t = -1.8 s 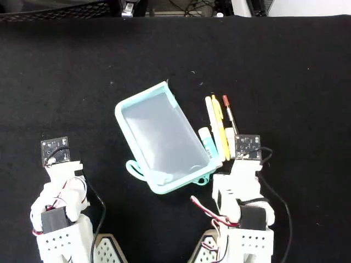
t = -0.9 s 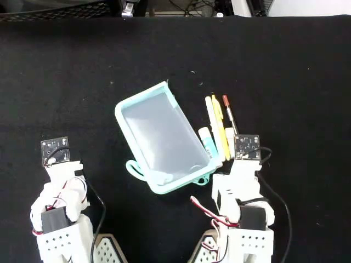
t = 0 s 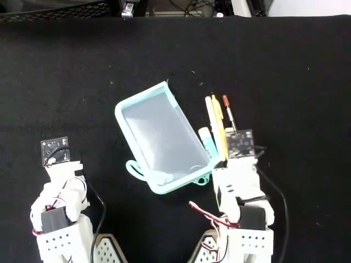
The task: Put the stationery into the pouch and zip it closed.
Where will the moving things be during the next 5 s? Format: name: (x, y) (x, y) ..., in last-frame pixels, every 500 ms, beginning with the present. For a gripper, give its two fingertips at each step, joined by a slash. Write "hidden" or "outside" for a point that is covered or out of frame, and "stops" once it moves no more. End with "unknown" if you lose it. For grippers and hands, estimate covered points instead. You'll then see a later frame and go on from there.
translucent pouch with mint trim: (163, 138) (152, 137) (149, 134) (146, 130) (144, 125) (145, 120) stops
right gripper: (227, 162)/(232, 162) (192, 174)/(196, 171) (176, 173)/(180, 170) (160, 173)/(164, 169) (156, 171)/(160, 166) (159, 170)/(163, 165) (147, 181)/(152, 173) (157, 174)/(163, 165) (159, 171)/(167, 162) (157, 175)/(164, 165) (154, 180)/(160, 169)

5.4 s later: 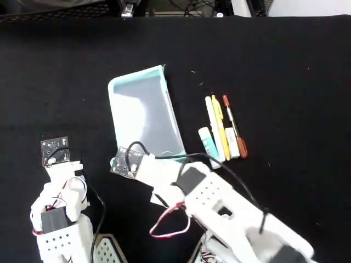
translucent pouch with mint trim: (146, 119) (146, 118) (149, 122) (157, 132) (157, 133) (152, 125) (147, 116) (143, 110) stops
right gripper: (152, 184)/(157, 173) (150, 183)/(155, 174) (160, 184)/(163, 178) (174, 189)/(177, 185) (184, 185)/(188, 180) (182, 177)/(186, 173) (180, 170)/(184, 167) (179, 164)/(184, 161) (180, 163)/(185, 161) (180, 164)/(185, 162) (175, 167)/(180, 164)

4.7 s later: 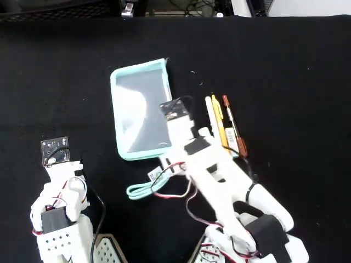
translucent pouch with mint trim: (143, 110) (143, 110) (142, 107) (142, 107) (141, 107) (139, 108) (138, 110) (142, 116) (146, 122) stops
right gripper: (178, 165)/(183, 163) (173, 168)/(178, 165) (179, 167)/(184, 163) (187, 164)/(198, 156) (185, 165)/(196, 158) (180, 168)/(189, 161) (178, 171)/(186, 165) (189, 175)/(195, 170) (195, 178)/(201, 173) (185, 175)/(195, 166) (183, 178)/(194, 168)

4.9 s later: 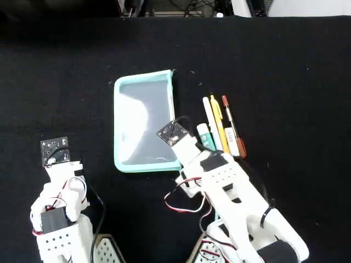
translucent pouch with mint trim: (146, 122) (146, 122) (146, 122) (145, 122) (145, 122) (145, 121) (146, 121) (146, 121) (147, 120) (152, 114) (148, 101)
left gripper: (70, 169)/(75, 168) (70, 169)/(75, 168) (70, 169)/(75, 168) (70, 169)/(75, 168) (73, 169)/(78, 168) (78, 167)/(83, 167) (82, 166)/(87, 166) (86, 151)/(90, 152) (88, 146)/(94, 148) (81, 141)/(95, 146) (80, 114)/(98, 117)
right gripper: (183, 178)/(194, 168) (183, 179)/(193, 170) (183, 179)/(192, 171) (184, 178)/(190, 172) (185, 176)/(190, 172) (187, 175)/(191, 171) (189, 174)/(193, 170) (189, 174)/(193, 170) (192, 171)/(197, 168) (194, 148)/(199, 145) (169, 107)/(175, 102)

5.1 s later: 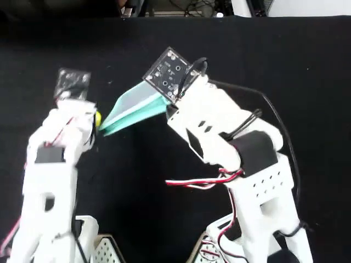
translucent pouch with mint trim: (147, 99) (144, 108) (138, 121) (133, 132) (131, 135) (131, 139) (135, 135) (136, 131) (136, 131) (136, 131) (128, 126)
left gripper: (80, 108)/(99, 110) (101, 119)/(121, 125) (95, 118)/(116, 123) (86, 116)/(108, 119) (72, 109)/(94, 110) (75, 112)/(97, 119) (90, 128)/(109, 139) (95, 134)/(114, 144) (98, 140)/(124, 148) (106, 142)/(135, 153) (108, 140)/(131, 150)
right gripper: (163, 98)/(168, 94) (154, 99)/(159, 95) (137, 105)/(142, 100) (122, 110)/(127, 105) (121, 117)/(125, 113) (121, 137)/(125, 132) (130, 152)/(133, 147) (136, 155)/(140, 150) (136, 155)/(140, 150) (136, 155)/(140, 150) (136, 155)/(141, 145)

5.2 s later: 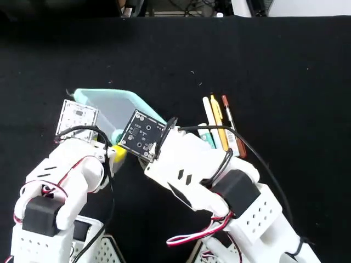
translucent pouch with mint trim: (123, 123) (119, 108) (127, 112) (122, 124) (121, 117) (134, 94) (133, 88) (131, 88) (139, 89) (153, 97) (173, 121)
left gripper: (107, 140)/(126, 148) (101, 132)/(108, 134) (100, 125)/(106, 128) (93, 123)/(98, 124) (89, 123)/(94, 125) (103, 128)/(108, 130) (97, 132)/(103, 132) (70, 132)/(80, 131) (63, 132)/(80, 128) (63, 130)/(79, 126) (64, 129)/(80, 124)
right gripper: (135, 155)/(142, 142) (138, 162)/(149, 140) (143, 164)/(154, 141) (159, 161)/(171, 138) (163, 160)/(176, 138) (158, 160)/(172, 140) (163, 153)/(178, 136) (162, 152)/(176, 135) (160, 161)/(172, 143) (170, 160)/(181, 137) (179, 162)/(190, 137)

